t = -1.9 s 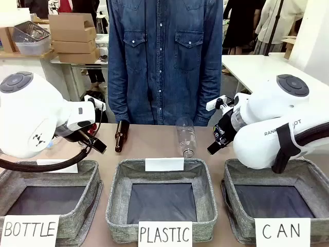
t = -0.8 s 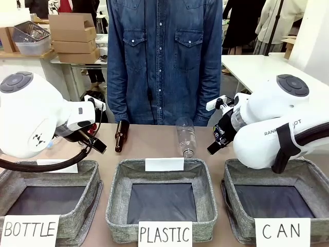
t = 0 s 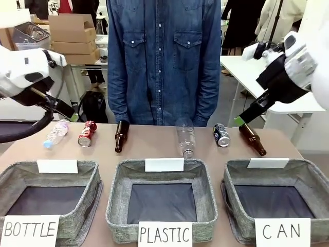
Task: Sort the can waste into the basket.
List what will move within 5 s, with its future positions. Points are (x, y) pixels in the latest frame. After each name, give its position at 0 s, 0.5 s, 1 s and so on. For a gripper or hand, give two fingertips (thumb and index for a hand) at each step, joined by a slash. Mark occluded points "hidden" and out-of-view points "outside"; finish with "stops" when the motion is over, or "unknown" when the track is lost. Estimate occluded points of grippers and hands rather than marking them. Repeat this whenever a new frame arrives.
large clear plastic bottle: (186, 137) (186, 137) (186, 137) (186, 137) (186, 137) (186, 137) (181, 133) (171, 127) (162, 122) (160, 173) (160, 199)
hand on the right: outside outside outside outside (184, 105)/(185, 115) (178, 120)/(186, 127) (170, 125)/(183, 133) (164, 118)/(177, 129) (158, 111)/(171, 125) (147, 167)/(161, 180) (153, 150)/(158, 161)
robot's left gripper: (73, 118)/(52, 108) (75, 123)/(68, 122) (33, 81)/(47, 104) (38, 82)/(49, 105) (45, 93)/(49, 112) (81, 110)/(65, 114) (86, 116)/(69, 119) (96, 132)/(78, 131) (98, 135)/(79, 134) (95, 136)/(81, 135) (91, 136)/(83, 135)
robot's right gripper: (255, 107)/(238, 120) (260, 112)/(249, 110) (289, 118)/(293, 90) (284, 119)/(288, 90) (288, 122)/(291, 92) stops

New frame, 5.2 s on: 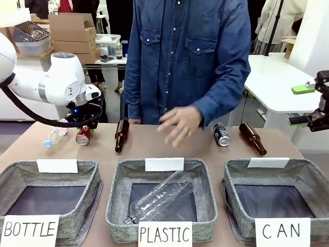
small plastic bottle with blue cap: (57, 133) (57, 133) (57, 133) (57, 133) (57, 133) (57, 134) (79, 124) (130, 100) hidden hidden hidden
crushed red can: (85, 132) (77, 118) (84, 115) (114, 126) (145, 137) (226, 157) (294, 170) (293, 165) (291, 178) (282, 208) (280, 214)
hand on the left: (139, 125)/(135, 132) outside outside outside (78, 129)/(67, 128) (72, 131)/(59, 129) (85, 127)/(74, 122) (135, 111)/(131, 99) (164, 78)/(166, 75) (158, 61)/(171, 70) (157, 57)/(173, 66)
hand on the right: (160, 120)/(158, 130) (184, 125)/(185, 133) (197, 129)/(200, 135) outside outside outside outside outside outside outside outside
robot's left gripper: (92, 135)/(83, 134) (92, 118)/(85, 117) (54, 141)/(57, 135) (41, 154)/(48, 146) (88, 146)/(95, 137) (258, 179)/(260, 164) (301, 190)/(301, 178) (295, 177)/(293, 166) (299, 179)/(296, 162) (297, 176)/(293, 152) (239, 126)/(240, 107)
robot's right gripper: (289, 121)/(292, 91) (289, 121)/(292, 91) (289, 121)/(291, 91) (289, 121)/(291, 91) (305, 121)/(305, 92) outside outside outside outside outside outside

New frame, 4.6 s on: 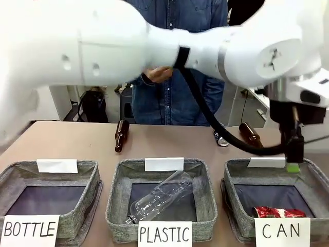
small plastic bottle with blue cap: hidden hidden (159, 71) (132, 147) (131, 197) (134, 196) stops
brown glass bottle: (252, 138) (252, 138) (252, 138) (252, 138) (252, 138) (252, 138) (252, 138) (252, 138) (252, 138) (252, 138) (229, 117)
hand on the left: (157, 58)/(172, 69) (157, 56)/(174, 66) (154, 69)/(166, 76) (142, 136)/(125, 140) (153, 156)/(139, 170) (153, 118)/(151, 126) (127, 124)/(125, 130) outside outside outside outside
hand on the right: outside outside outside (197, 128)/(200, 134) (196, 126)/(200, 131) (189, 129)/(193, 135) (186, 129)/(190, 135) (189, 127)/(192, 131) (206, 129)/(214, 132) (244, 139)/(262, 139) (224, 113)/(230, 121)
robot's left gripper: (294, 171)/(290, 148) (220, 114)/(221, 96) (76, 98)/(78, 88) (21, 127)/(23, 141) (6, 132)/(10, 153) (14, 130)/(17, 150) stops
robot's right gripper: outside outside (305, 122)/(301, 94) (277, 101)/(275, 65) (282, 99)/(280, 63) (280, 100)/(278, 64) (280, 100)/(278, 64) (251, 122)/(230, 106) (251, 123)/(229, 113) (269, 115)/(249, 101) (316, 124)/(293, 106)

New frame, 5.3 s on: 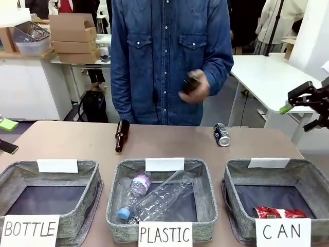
brown glass bottle: (121, 135) (121, 135) (121, 135) (121, 135) (121, 135) (121, 135) (121, 135) (121, 135) (121, 135) (124, 132) (135, 116)
black Pepsi can: (222, 135) (222, 135) (222, 135) (222, 135) (222, 135) (222, 135) (224, 134) (234, 128) (245, 123) (256, 123) (272, 142)
brown glass bottle: (191, 85) (170, 50) (169, 51) (122, 89) (56, 181) (51, 197) stops
hand on the left: outside (147, 118)/(144, 124) (160, 68)/(165, 80) (132, 85)/(120, 96) (70, 178)/(42, 192) (75, 174)/(49, 191) (108, 103)/(105, 112) outside outside outside outside
hand on the right: (190, 74)/(180, 94) (177, 46)/(156, 60) (178, 48)/(160, 65) (185, 88)/(175, 100) (198, 125)/(201, 128) (194, 124)/(198, 128) (191, 128)/(194, 133) outside outside outside outside
robot's left gripper: (13, 130)/(16, 150) (13, 130)/(16, 150) (13, 130)/(16, 150) (13, 130)/(16, 150) outside outside outside outside outside/(14, 145) stops
robot's right gripper: (304, 129)/(282, 112) outside/(314, 110) (274, 122)/(255, 109) (272, 116)/(254, 103) (256, 129)/(237, 118) (231, 139)/(213, 133) (221, 141)/(213, 140) (220, 140)/(217, 140) (228, 135)/(220, 134) (265, 126)/(255, 124) (294, 151)/(287, 151)

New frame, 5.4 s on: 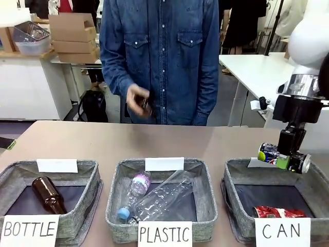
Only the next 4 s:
brown glass bottle: (144, 104) (128, 106) (112, 108) (86, 143) (67, 187) (65, 194) stops
black Pepsi can: (284, 158) (276, 171) (268, 183) (264, 192) stops
brown glass bottle: (50, 197) (50, 197) (50, 197) (50, 197) (45, 199) (42, 201) stops
hand on the left: (149, 94)/(144, 112) (132, 94)/(125, 115) (115, 94)/(106, 117) (92, 129)/(79, 148) (76, 176)/(66, 189) (109, 137)/(106, 144) (128, 123)/(123, 128) outside outside
robot's left gripper: outside/(13, 144) outside/(13, 144) outside/(13, 144) outside/(11, 144) outside outside outside outside outside
robot's right gripper: (285, 165)/(281, 167) (287, 164)/(280, 167) (289, 160)/(278, 164) (273, 145)/(261, 130) (272, 147)/(260, 133) (274, 129)/(276, 101) (284, 114)/(292, 78) stops

